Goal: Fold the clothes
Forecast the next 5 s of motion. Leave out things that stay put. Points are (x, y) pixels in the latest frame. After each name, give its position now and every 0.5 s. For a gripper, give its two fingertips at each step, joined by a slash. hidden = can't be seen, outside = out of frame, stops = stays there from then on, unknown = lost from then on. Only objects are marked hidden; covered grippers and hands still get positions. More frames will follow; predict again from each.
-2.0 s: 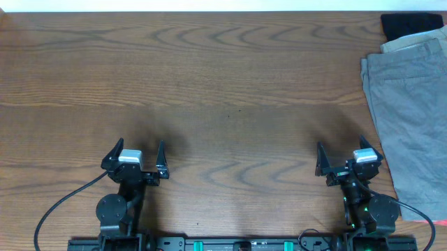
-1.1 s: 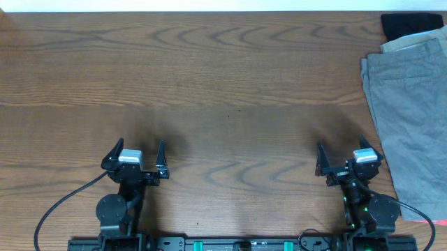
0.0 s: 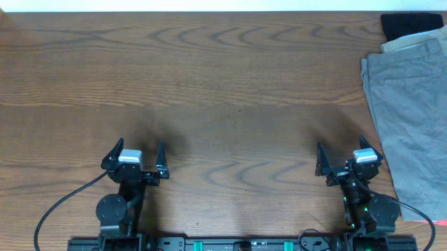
right gripper: (319, 142)/(362, 136) (319, 142)/(362, 136) (319, 142)/(362, 136) (317, 144)/(359, 136) (305, 152)/(342, 139) (294, 163)/(325, 142) (294, 172)/(314, 137) (320, 118)/(329, 91) (337, 78)/(339, 56) (340, 84)/(340, 64) (350, 84)/(350, 69)

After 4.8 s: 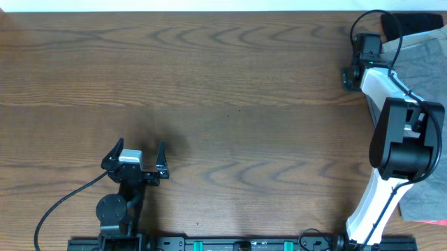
grey shorts: (416, 127) (417, 127) (419, 125) (412, 121) (343, 122) (272, 128) (251, 131) stops
right gripper: (346, 86)/(347, 69) (354, 79)/(355, 69) (362, 70)/(364, 63) (354, 55)/(356, 49) (257, 71)/(259, 65) (191, 108)/(197, 87) (236, 117)/(243, 79) (298, 120)/(303, 96) (305, 145)/(311, 124) (308, 149)/(315, 133) (312, 146)/(317, 136)

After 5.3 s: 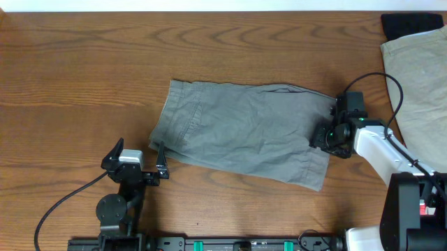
grey shorts: (251, 131) (252, 130) (257, 125) (265, 121) stops
left gripper: (122, 138)/(162, 141) (122, 138)/(162, 141) (122, 138)/(162, 141) (122, 138)/(162, 141) (122, 138)/(162, 141) (130, 138)/(168, 143) (142, 139)/(176, 146) (150, 130)/(182, 143) (173, 108)/(186, 119) (180, 103)/(188, 115) (182, 105)/(190, 119)
right gripper: (311, 145)/(316, 136) (316, 143)/(318, 138) (321, 132)/(324, 124) (328, 110)/(337, 89) (353, 87)/(364, 65) (370, 85)/(384, 64) (381, 88)/(396, 66) stops

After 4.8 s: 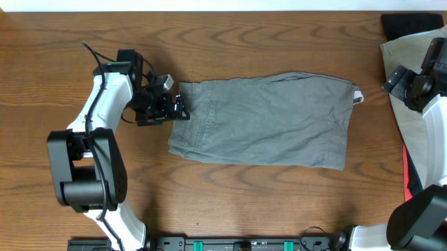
grey shorts: (265, 121) (265, 121) (265, 121) (269, 121) (253, 121) (218, 117) (215, 112) (217, 113) (226, 119) (229, 119) (231, 119)
left gripper: (182, 103)/(189, 117) (184, 107)/(192, 122) (190, 109)/(198, 123) (189, 122)/(194, 131) (172, 125)/(174, 130) (152, 108)/(154, 114) (186, 93)/(186, 98) (214, 98)/(213, 103) (236, 108)/(235, 114) (242, 106)/(238, 118) (248, 105)/(242, 123)

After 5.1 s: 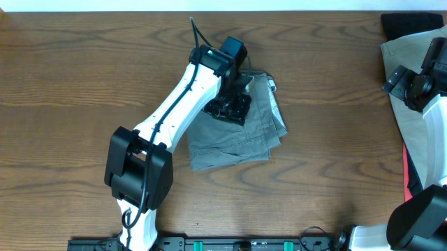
grey shorts: (232, 119) (232, 119) (232, 119) (232, 119) (232, 119) (232, 119) (233, 117) (199, 94) (133, 64) (107, 54) (93, 46)
left gripper: (249, 105)/(243, 124) (270, 117)/(263, 135) (277, 141)/(267, 160) (267, 125)/(261, 144) (213, 84)/(210, 108) (193, 102)/(201, 118) (200, 114)/(206, 123) (168, 99)/(171, 104) (112, 78)/(115, 83) (99, 72)/(102, 77) (97, 67)/(100, 71)

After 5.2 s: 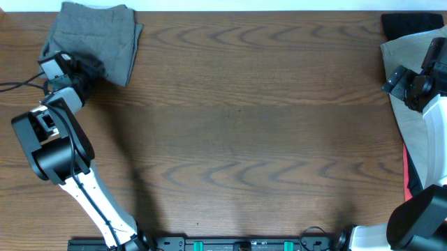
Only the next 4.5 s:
left gripper: (98, 66)/(102, 70) (83, 56)/(97, 74) (83, 78)/(98, 108) (101, 86)/(127, 102) (136, 112)/(156, 125) (171, 139)/(184, 148) (172, 146)/(191, 155) (154, 141)/(188, 152) (134, 139)/(172, 145) (118, 139)/(159, 140)

